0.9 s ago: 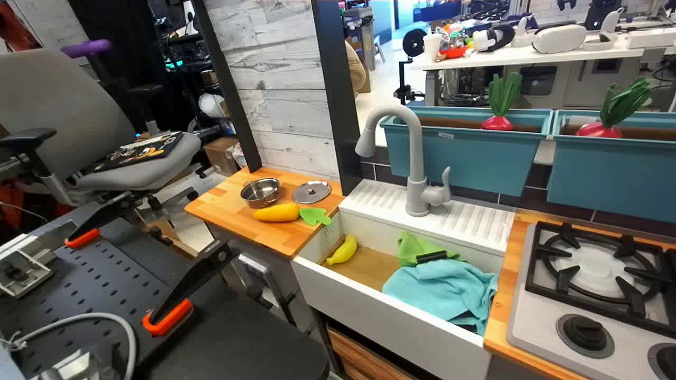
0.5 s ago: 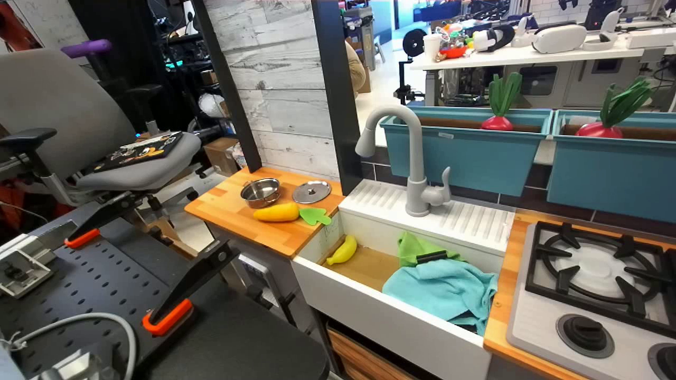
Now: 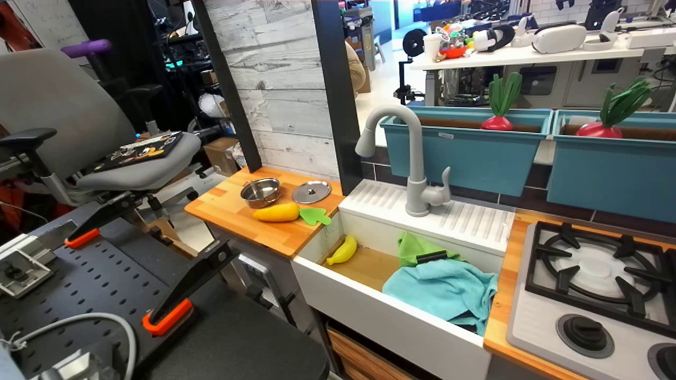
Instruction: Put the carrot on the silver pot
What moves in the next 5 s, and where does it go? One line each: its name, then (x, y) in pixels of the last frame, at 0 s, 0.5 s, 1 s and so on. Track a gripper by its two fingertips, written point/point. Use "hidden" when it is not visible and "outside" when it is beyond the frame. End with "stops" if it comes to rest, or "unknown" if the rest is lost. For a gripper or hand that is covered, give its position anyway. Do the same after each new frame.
orange toy carrot with green leaves: (288, 213) (288, 213) (288, 213) (288, 213) (288, 213) (288, 213) (287, 211) (283, 201) (277, 183) (261, 166) (249, 171)
gripper: outside (170, 65)/(153, 63) (233, 140)/(225, 124) (257, 186)/(257, 163) (275, 208)/(276, 184) (284, 222)/(284, 200) (287, 220)/(287, 211) (282, 214)/(282, 210) (284, 186)/(283, 183) (266, 171)/(264, 168) (254, 172)/(252, 170)

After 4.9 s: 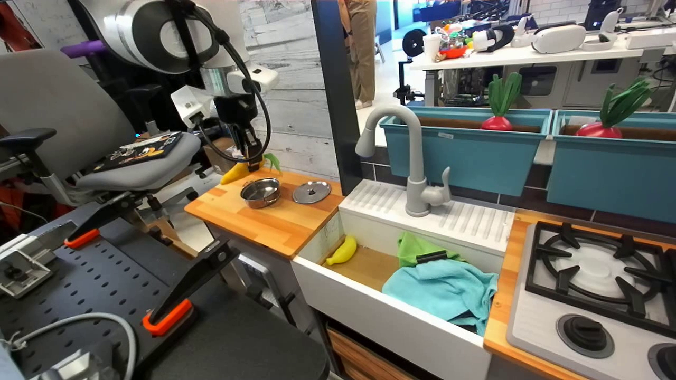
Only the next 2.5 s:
orange toy carrot with green leaves: (248, 168) (252, 180) (256, 184) (260, 188) stops
gripper: (255, 171)/(253, 168) (259, 180)/(257, 178) (263, 187)/(261, 185) (268, 191)/(261, 185) (272, 190)/(257, 178) (266, 176)/(249, 165)

